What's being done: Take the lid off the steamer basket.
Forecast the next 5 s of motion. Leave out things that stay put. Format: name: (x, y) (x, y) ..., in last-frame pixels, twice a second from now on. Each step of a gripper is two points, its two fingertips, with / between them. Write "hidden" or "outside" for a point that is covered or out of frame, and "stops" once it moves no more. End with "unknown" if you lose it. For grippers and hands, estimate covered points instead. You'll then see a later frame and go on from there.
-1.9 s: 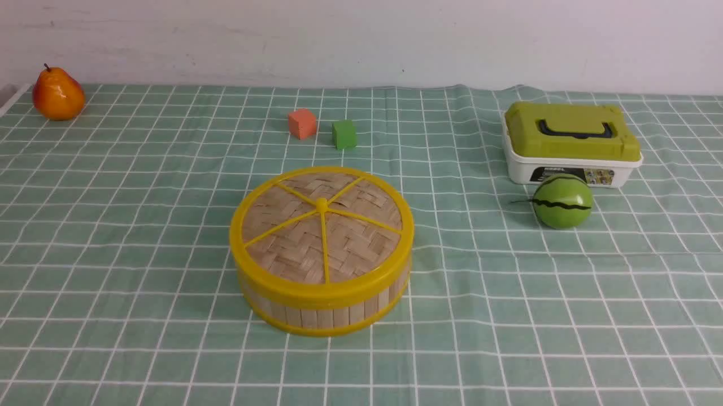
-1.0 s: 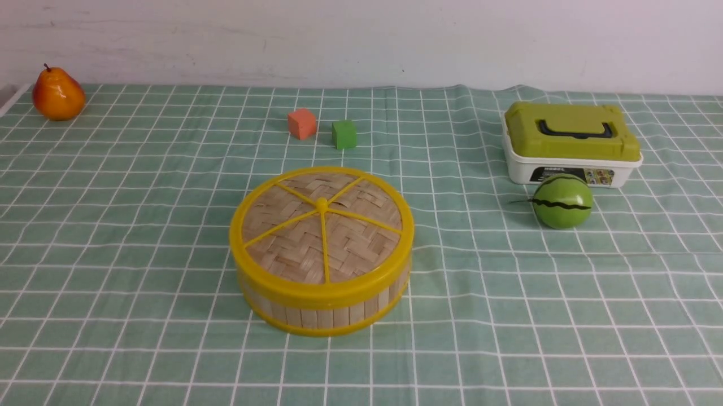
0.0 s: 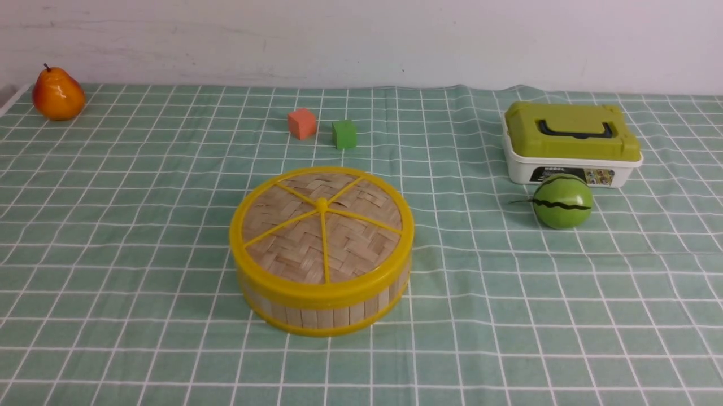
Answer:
robot's left gripper: outside outside/(30, 386) outside (126, 241)/(126, 241) (307, 198)/(307, 198) (330, 169)/(330, 169) (311, 188)/(332, 191) (319, 196)/(342, 199) (311, 207)/(334, 210) (299, 205)/(321, 208) (302, 201)/(325, 204)

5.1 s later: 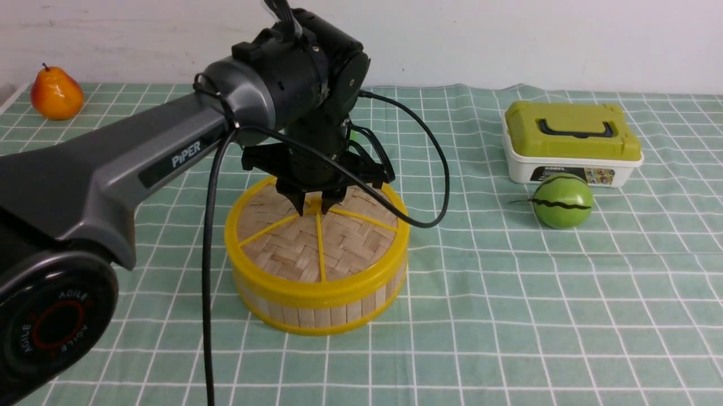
yellow-rimmed woven steamer lid: (317, 235) (317, 235) (318, 225) (296, 171) (187, 142) (124, 282) (129, 284) (135, 286) stops
robot's left gripper: (303, 200)/(325, 202) (305, 200)/(327, 202) (315, 203)/(325, 204) (303, 115)/(314, 116) (150, 107)/(162, 107) (128, 248)/(139, 247) (131, 256)/(143, 255) (93, 205)/(124, 203) (67, 184)/(67, 184) (37, 332)/(37, 332) (17, 357)/(17, 357)

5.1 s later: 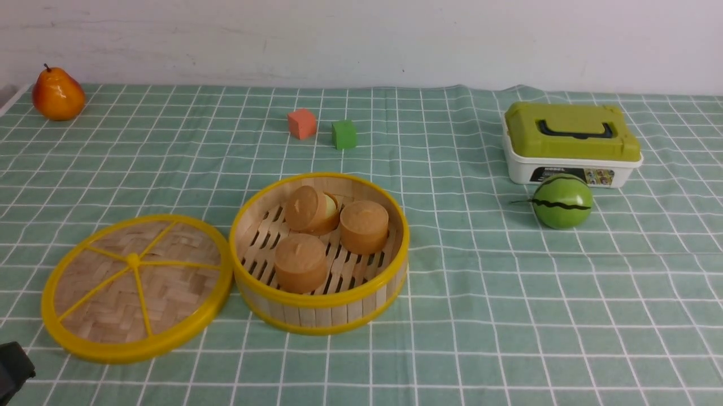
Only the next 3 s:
robot's left gripper: (17, 357)/(17, 357) (16, 358)/(16, 358) outside outside stops

